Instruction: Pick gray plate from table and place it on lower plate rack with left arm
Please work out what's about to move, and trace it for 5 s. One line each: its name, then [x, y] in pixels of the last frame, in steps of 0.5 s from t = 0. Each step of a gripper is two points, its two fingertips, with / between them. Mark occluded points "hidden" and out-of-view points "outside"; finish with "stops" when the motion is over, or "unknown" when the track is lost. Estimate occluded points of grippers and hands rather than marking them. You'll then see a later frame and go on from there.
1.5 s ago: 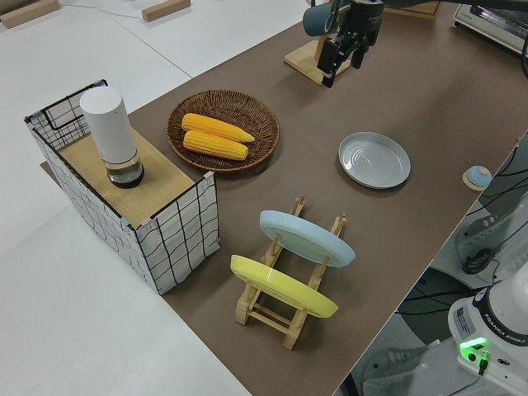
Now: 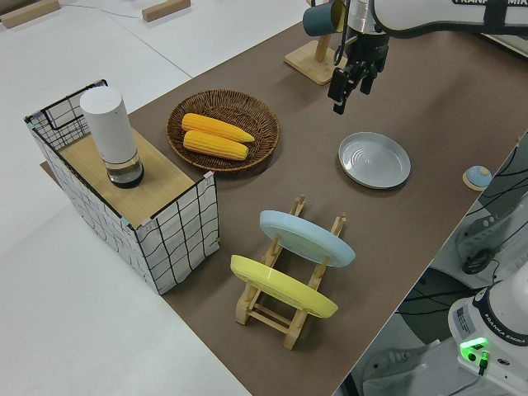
gray plate: [375, 160] [375, 160] [375, 160] [375, 160] [375, 160] [375, 160] [375, 160] [375, 158] [377, 154] [378, 150] [382, 140]
robot gripper: [339, 112]/[365, 92] [348, 131]/[372, 111] [356, 149]/[379, 129] [357, 162]/[379, 141] [353, 170]/[375, 150] [350, 178]/[372, 158] [349, 182]/[370, 163] [349, 181]/[367, 165] [351, 177]/[363, 166] [353, 174]/[360, 168] [358, 162]/[363, 158]

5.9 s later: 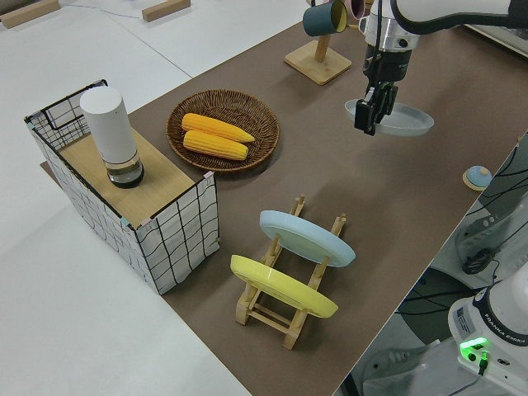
gray plate: [389, 118] [380, 138] [377, 145] [368, 159] [357, 173] [347, 187] [336, 200] stops
robot gripper: [369, 134]/[373, 130] [361, 142]/[364, 138] [361, 140]/[364, 136] [357, 151]/[360, 147] [349, 165]/[352, 162] [340, 181]/[342, 178] [330, 197]/[332, 194] stops

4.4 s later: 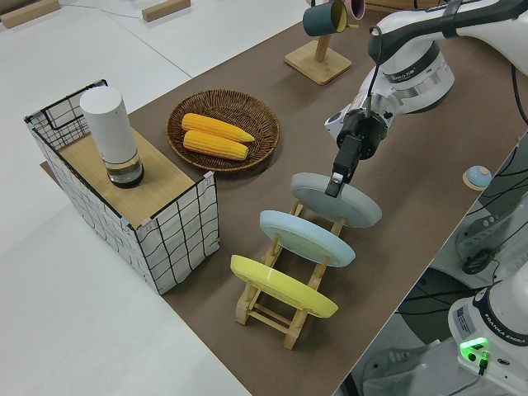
gray plate: [337, 200] [334, 202] [332, 203] [331, 203] [328, 203] [325, 200] [321, 198] [324, 201] stops
robot gripper: [332, 196]/[334, 193] [330, 198]/[332, 196] [328, 197]/[331, 197] [327, 197]/[329, 199] [326, 188]/[326, 196] [324, 168]/[321, 186] [323, 148]/[316, 177] [334, 109]/[335, 128] [339, 85]/[348, 91] [341, 68]/[359, 59] [340, 63]/[363, 48]

